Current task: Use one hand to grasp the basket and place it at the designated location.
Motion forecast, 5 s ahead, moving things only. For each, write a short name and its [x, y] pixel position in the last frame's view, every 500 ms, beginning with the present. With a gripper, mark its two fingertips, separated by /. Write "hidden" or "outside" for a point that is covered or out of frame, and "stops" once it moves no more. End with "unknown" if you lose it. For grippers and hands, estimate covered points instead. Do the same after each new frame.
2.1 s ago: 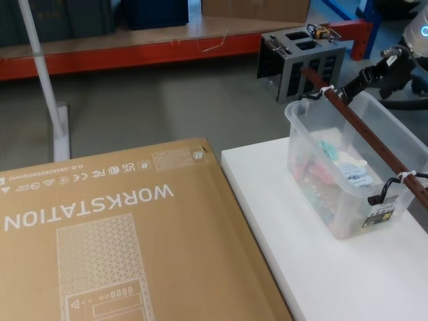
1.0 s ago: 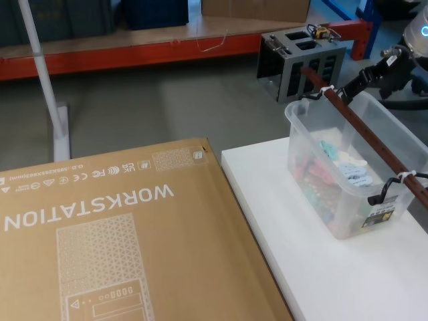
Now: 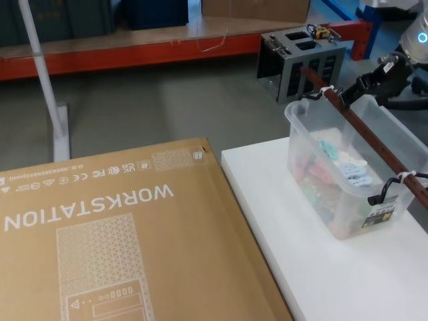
clear plastic basket with brown handle: [354, 162] [354, 162] [354, 162] [354, 162] [354, 162] [354, 162] [352, 154] [350, 139] [347, 123] [335, 115] [316, 117]
robot's right gripper: [372, 125]/[354, 88] [373, 138]/[354, 103] [374, 148]/[354, 114] [374, 152]/[353, 119] [371, 147]/[355, 122] [365, 138]/[359, 128] [364, 136]/[358, 128] [363, 124]/[358, 116] [362, 101]/[357, 93] [350, 86]/[344, 78] [325, 86]/[318, 77]

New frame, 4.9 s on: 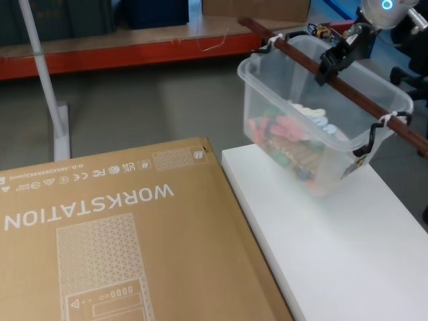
clear plastic basket with brown handle: [322, 114] [294, 130] [270, 147] [249, 163] [229, 188] [212, 211] [191, 231] [184, 242] [177, 248] [175, 253] [178, 256]
robot's right gripper: [330, 84]/[323, 76] [304, 101]/[296, 93] [281, 119]/[271, 112] [261, 136]/[250, 131] [242, 161]/[230, 158] [223, 182]/[210, 180] [202, 202]/[189, 201] [194, 216]/[181, 216] [187, 225]/[174, 225] [186, 233]/[173, 234] [187, 236]/[175, 237]

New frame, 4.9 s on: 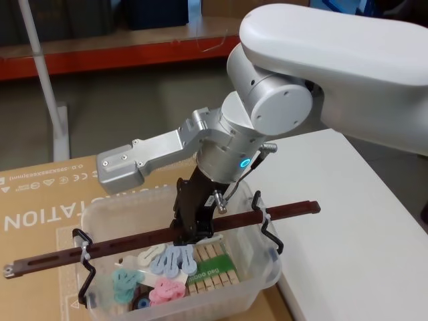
clear plastic basket with brown handle: [178, 255] [181, 258] [182, 260] [182, 262] [183, 264] [183, 266] [184, 265] stops
robot's right gripper: [187, 236]/[175, 237] [188, 239]/[176, 239] [190, 242]/[178, 243] [192, 243]/[179, 244] [193, 249]/[181, 250] [194, 250]/[182, 251] [196, 248]/[181, 249] [204, 243]/[166, 245] [205, 229]/[156, 229] [203, 213]/[153, 209] [201, 198]/[151, 190]

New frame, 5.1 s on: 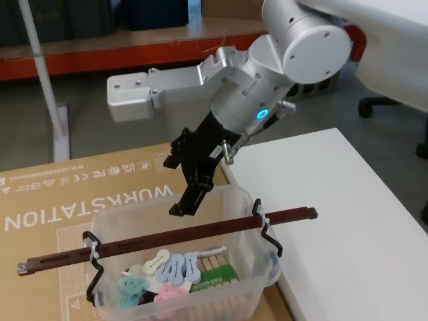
robot's right gripper: [200, 195]/[150, 186] [199, 190]/[148, 180] [198, 195]/[147, 187] [198, 207]/[148, 202] [202, 218]/[152, 215] [207, 227]/[157, 227] [211, 232]/[162, 234] [213, 234]/[164, 236] [215, 236]/[167, 239] [210, 238]/[172, 240] [198, 237]/[183, 238]

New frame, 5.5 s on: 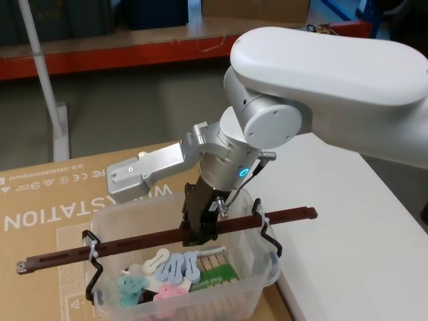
clear plastic basket with brown handle: [183, 261] [177, 243] [177, 210] [194, 171] [228, 141] [271, 127] [312, 128] [343, 133] [359, 146] [357, 156] [357, 162]
robot's right gripper: [196, 237]/[184, 237] [189, 221]/[177, 221] [191, 186]/[179, 183] [205, 145]/[194, 139] [239, 113]/[230, 106] [284, 92]/[276, 83] [325, 93]/[319, 85] [352, 101]/[347, 92] [370, 116]/[366, 107] [369, 126]/[365, 116] [367, 138]/[363, 128]

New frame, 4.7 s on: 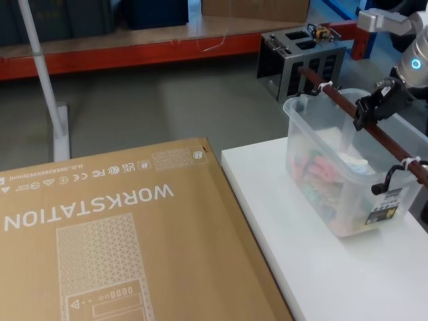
clear plastic basket with brown handle: [356, 160] [357, 163] [358, 166] [358, 169] stops
robot's right gripper: [368, 130]/[363, 121] [368, 140]/[363, 131] [371, 142]/[366, 133] [370, 144]/[366, 135] [367, 145]/[362, 135] [371, 146]/[358, 119] [378, 141]/[360, 103] [383, 117]/[368, 77] [384, 107]/[370, 65] stops

